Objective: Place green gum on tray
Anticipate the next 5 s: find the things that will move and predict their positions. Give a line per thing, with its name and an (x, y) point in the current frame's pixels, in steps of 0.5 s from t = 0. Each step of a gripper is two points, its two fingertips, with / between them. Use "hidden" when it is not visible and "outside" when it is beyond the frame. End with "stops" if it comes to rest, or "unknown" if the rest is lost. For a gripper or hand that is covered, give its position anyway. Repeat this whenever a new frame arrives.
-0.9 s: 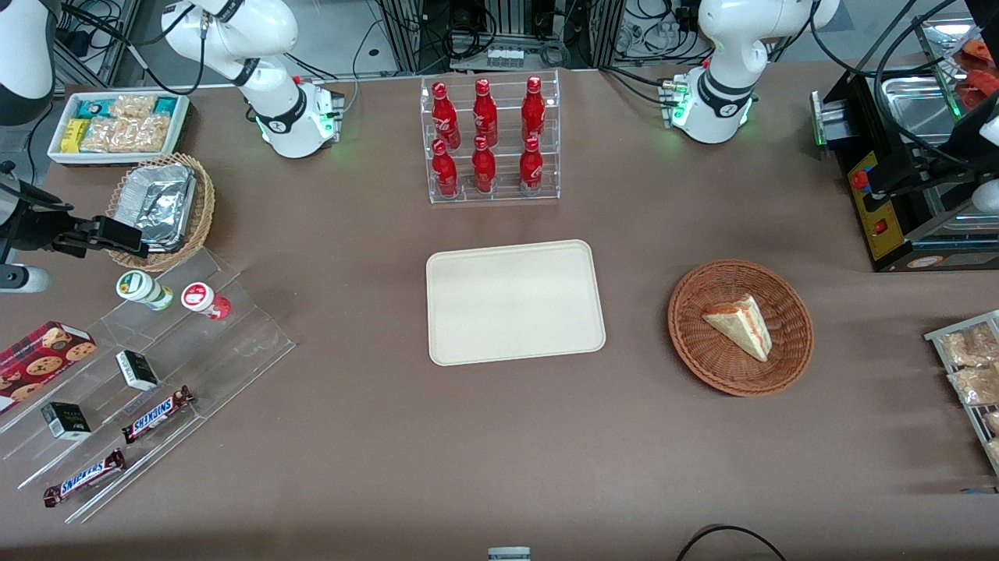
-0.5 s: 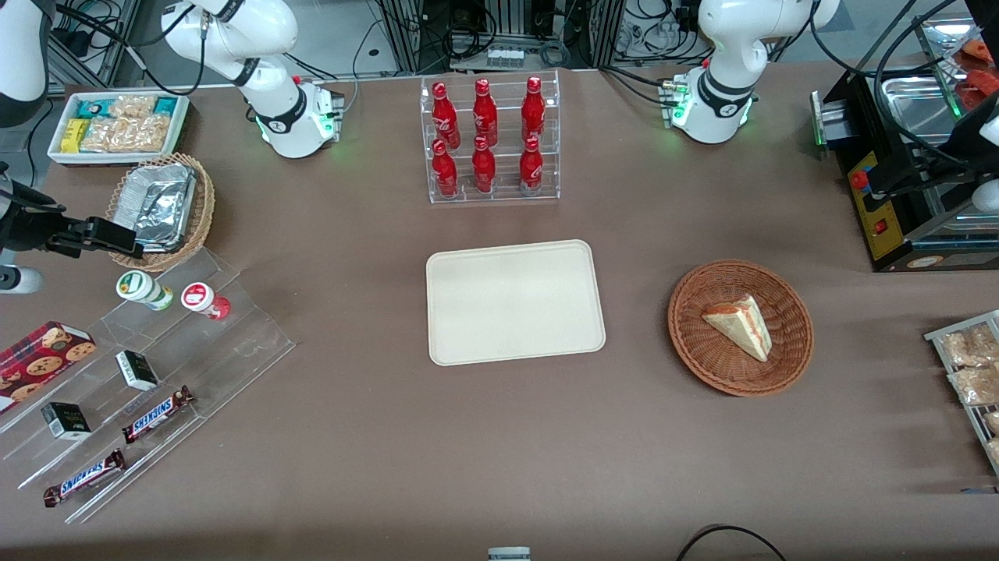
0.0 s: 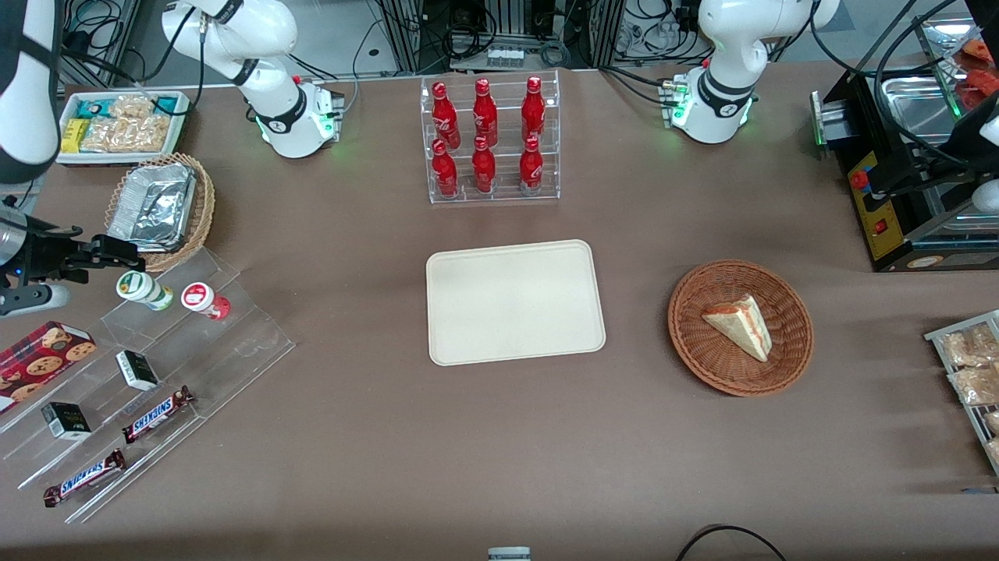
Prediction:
green and white gum bottle: (144, 290) (144, 290) (144, 290) (144, 290) (144, 290) (144, 290) (141, 289) (155, 281) (219, 274) hidden hidden
gripper: (90, 278)/(142, 267) (95, 302)/(141, 278) (105, 312)/(148, 283) (108, 312)/(151, 284) (119, 309)/(158, 283) (132, 303)/(155, 287) (129, 302)/(153, 286) (134, 294)/(158, 274) (203, 287)/(228, 264) (305, 295)/(328, 273) (395, 307)/(419, 290)

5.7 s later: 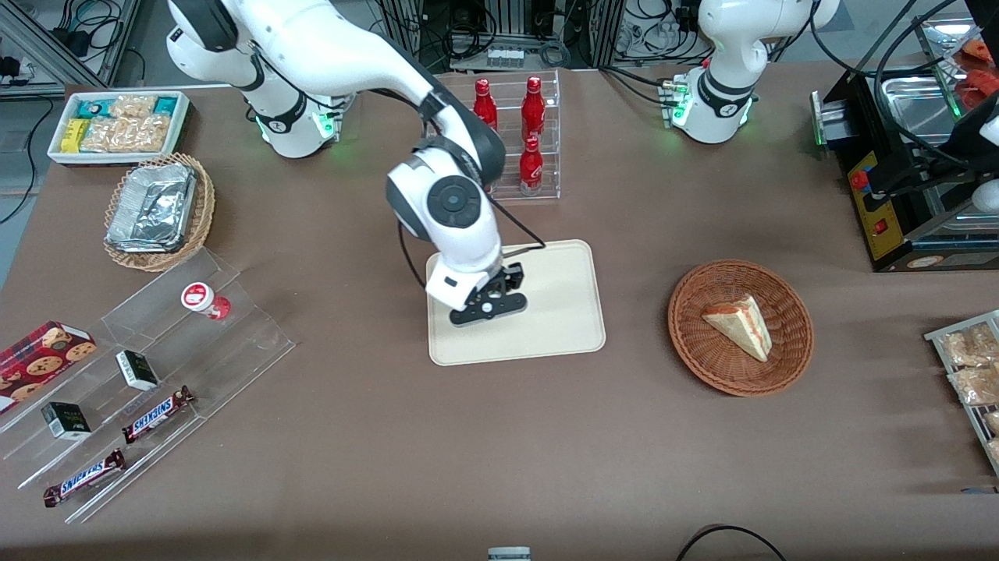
gripper: (479, 302)/(505, 295) (503, 299)/(527, 294) (499, 301)/(523, 297) (498, 301)/(522, 297) (488, 303)/(529, 297) (464, 299)/(509, 294) (389, 265)/(441, 259) (277, 236)/(333, 228) (185, 216)/(242, 211) (120, 211)/(177, 210) (122, 200)/(179, 201)

